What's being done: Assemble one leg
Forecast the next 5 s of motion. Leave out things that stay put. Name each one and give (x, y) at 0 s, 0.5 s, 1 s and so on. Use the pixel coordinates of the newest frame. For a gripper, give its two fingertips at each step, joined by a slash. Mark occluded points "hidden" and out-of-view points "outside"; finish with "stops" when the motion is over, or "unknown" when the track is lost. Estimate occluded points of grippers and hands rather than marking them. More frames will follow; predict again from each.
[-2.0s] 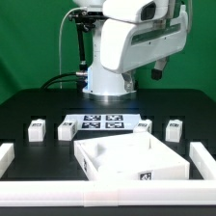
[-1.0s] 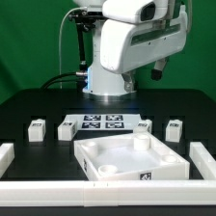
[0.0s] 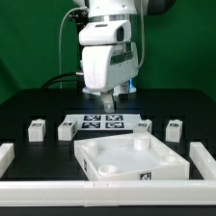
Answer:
white square tabletop: (127, 158) (127, 158) (127, 158) (127, 158) (127, 158) (124, 157) (120, 157) (131, 157) (151, 160) (155, 162) (155, 162)
gripper: (111, 110)/(122, 103) (124, 126)/(121, 117) (122, 131)/(118, 121) (126, 149)/(118, 137) (122, 147)/(117, 139) (120, 144)/(119, 142) (120, 144)/(119, 142) (135, 145)/(135, 144) (156, 148)/(156, 147) (158, 151)/(156, 145) (160, 154)/(154, 142)

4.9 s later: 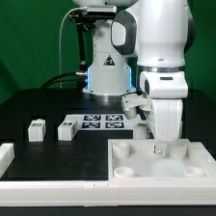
gripper: (160, 154)/(154, 142) (160, 154)/(154, 142) (157, 134)/(155, 125) (154, 135)/(159, 125) (152, 130)/(177, 124) (159, 128)/(190, 126) (160, 128)/(191, 126) (160, 127)/(191, 128) (155, 127)/(185, 129) (155, 116)/(184, 118) (160, 120)/(189, 120)

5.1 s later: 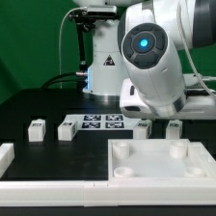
white table leg with tags: (174, 130) (174, 130) (175, 130) (175, 130) (177, 113) (180, 108) (177, 108) (180, 108) (181, 117) (182, 117) (194, 123)
gripper: (161, 121)/(189, 121) (162, 127)/(191, 128) (172, 127)/(185, 128) (172, 127)/(185, 128) (171, 116)/(184, 116) (175, 105)/(189, 105) (173, 107)/(187, 106) (178, 102)/(193, 100) (173, 116)/(189, 114) (165, 120)/(181, 119) (183, 123)/(200, 121)

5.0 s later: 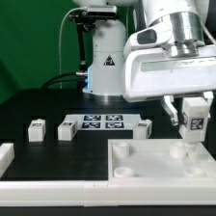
white table leg with tags: (194, 123) (192, 131) (193, 141) (195, 142) (197, 146) (195, 149) (193, 151) stops
gripper: (183, 123)/(200, 121) (180, 132)/(198, 131) (182, 141)/(199, 140) (183, 142)/(201, 140) (186, 146)/(203, 144) (183, 150)/(200, 148) (174, 152)/(208, 148) (172, 152)/(210, 148) (171, 150)/(210, 146) (171, 142)/(210, 137) (172, 142)/(213, 136)

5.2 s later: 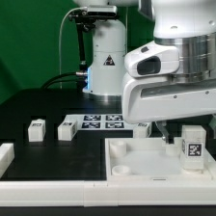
gripper: (173, 142)/(207, 137) (181, 141)/(199, 139) (187, 140)/(204, 143) (192, 139)/(203, 145) (182, 137)/(213, 147) (176, 143)/outside (176, 147)/(214, 139) (186, 145)/(204, 141) (185, 143)/(204, 144) (188, 141)/(202, 147) (185, 138)/(208, 151)

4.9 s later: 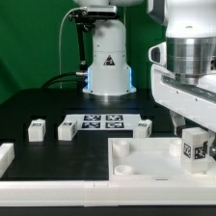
gripper: (188, 139)/(204, 149) (179, 141)/outside (175, 148)/(214, 143) (180, 147)/(206, 143) (185, 146)/(204, 146) (188, 144)/(204, 149) (189, 142)/(203, 151) (181, 143)/outside (182, 148)/outside (178, 151)/(211, 144) (186, 149)/(202, 146)

